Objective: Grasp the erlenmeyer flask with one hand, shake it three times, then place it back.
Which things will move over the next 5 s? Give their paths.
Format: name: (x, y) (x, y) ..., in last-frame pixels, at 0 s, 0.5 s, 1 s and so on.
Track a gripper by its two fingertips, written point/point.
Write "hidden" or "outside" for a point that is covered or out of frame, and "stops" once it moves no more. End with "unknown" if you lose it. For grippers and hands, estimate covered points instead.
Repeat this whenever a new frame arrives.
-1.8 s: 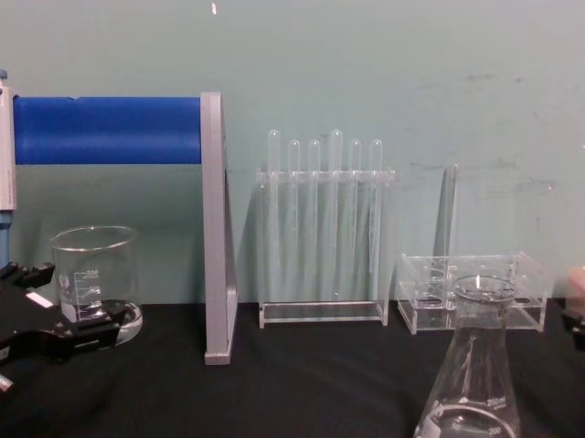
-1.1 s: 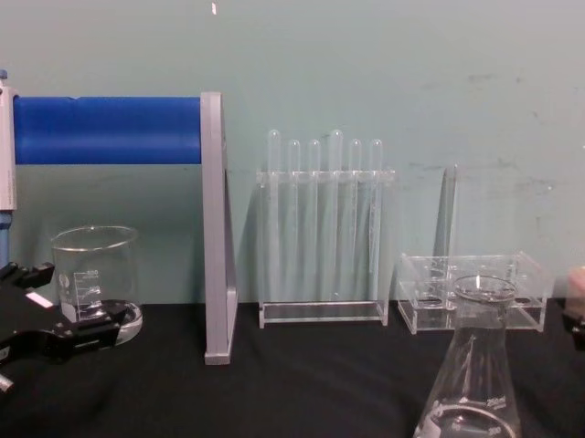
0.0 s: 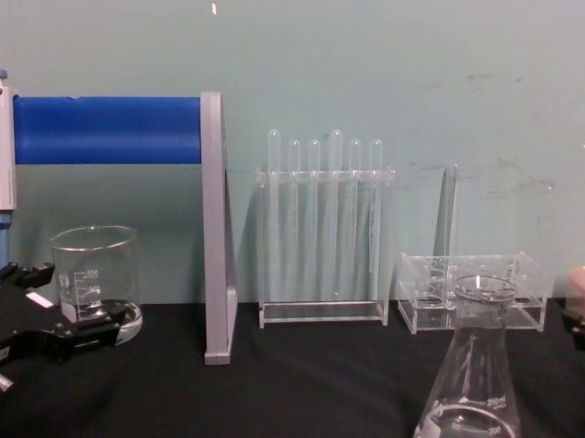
robot's right gripper: (569, 315)/outside (569, 315)/outside (577, 310)/outside outside outside (558, 350)/outside (519, 351)/(557, 293) (488, 345)/(527, 295) (462, 338)/(501, 292) (447, 338)/(487, 292) (441, 336)/(481, 290)

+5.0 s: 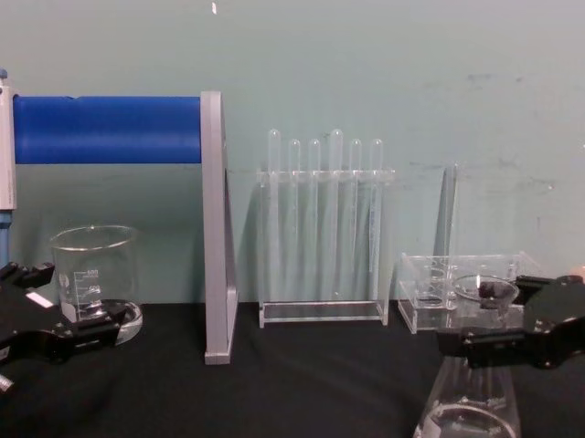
glass erlenmeyer flask: (472, 386) (472, 386) (474, 384) (476, 383) (480, 368) (481, 335) (481, 313) (479, 314) (472, 320) (463, 329) (453, 344)
robot's right gripper: (441, 336)/(481, 290) (439, 334)/(479, 288) (445, 324)/(471, 296) (450, 320)/(468, 299) (453, 314)/(472, 295) (460, 258)/(480, 242) (460, 240)/(481, 224) (457, 241)/(478, 225) (447, 247)/(467, 231) (442, 249)/(462, 233) (425, 270)/(440, 247)

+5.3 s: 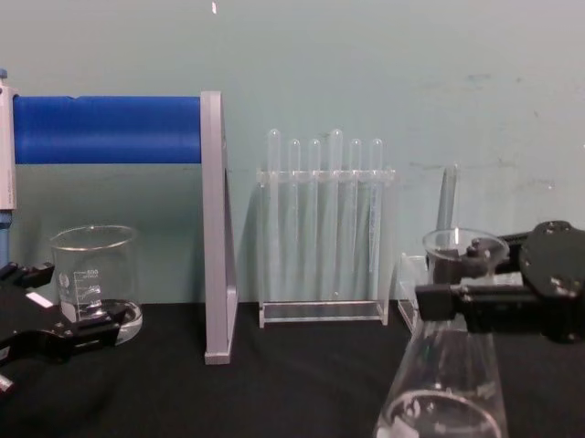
glass erlenmeyer flask: (445, 367) (464, 405) (452, 362) (480, 287) (518, 266) (511, 281) (467, 329) (467, 370) (465, 360) (476, 330) (499, 305)
robot's right gripper: (420, 294)/(429, 265) (436, 339)/(436, 299) (430, 288)/(439, 259) (463, 208)/(486, 195) (509, 197)/(538, 188) (489, 206)/(517, 195) (441, 256)/(458, 232) (442, 301)/(447, 267) (443, 311)/(447, 275) (456, 228)/(479, 212) (505, 212)/(534, 203)

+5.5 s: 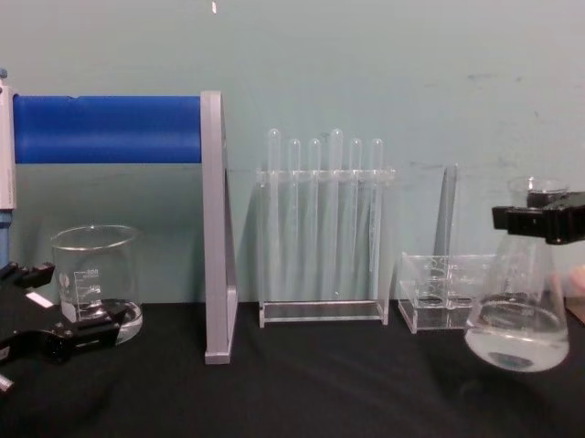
glass erlenmeyer flask: (521, 280) (498, 327) (475, 374) (465, 390) (472, 349) (509, 295) (539, 282) (518, 299) (485, 330) (473, 347) (468, 351)
robot's right gripper: (500, 213)/(529, 203) (449, 244)/(470, 224) (438, 314)/(444, 277) (444, 343)/(443, 299) (437, 288)/(450, 258) (488, 222)/(514, 208) (527, 216)/(557, 206) (491, 232)/(517, 218) (455, 266)/(473, 243) (447, 279)/(463, 254) (440, 286)/(456, 261)

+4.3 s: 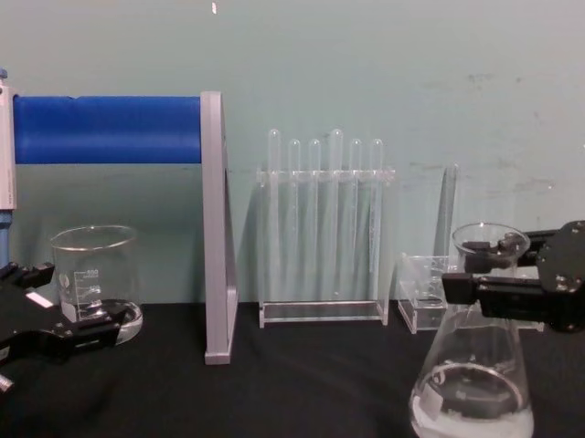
glass erlenmeyer flask: (475, 347) (471, 348) (463, 359) (459, 369) (458, 378) (459, 387) (460, 394) stops
robot's right gripper: (448, 280)/(464, 254) (444, 280)/(460, 255) (436, 294)/(452, 270) (432, 306)/(448, 282) (431, 316)/(447, 293) (431, 326)/(448, 303) (431, 334)/(448, 311) (431, 335)/(448, 312) (426, 343)/(452, 307) (423, 350)/(459, 300) (475, 347)/(507, 299)

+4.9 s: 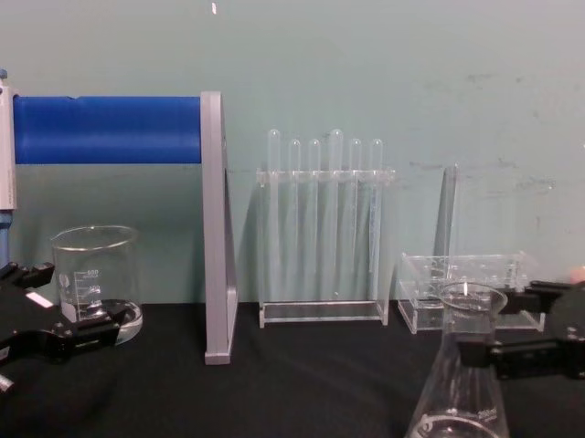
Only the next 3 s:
robot's right gripper: (460, 345)/(493, 297) (540, 355)/(567, 305) outside outside outside (573, 329)/outside (562, 338)/outside

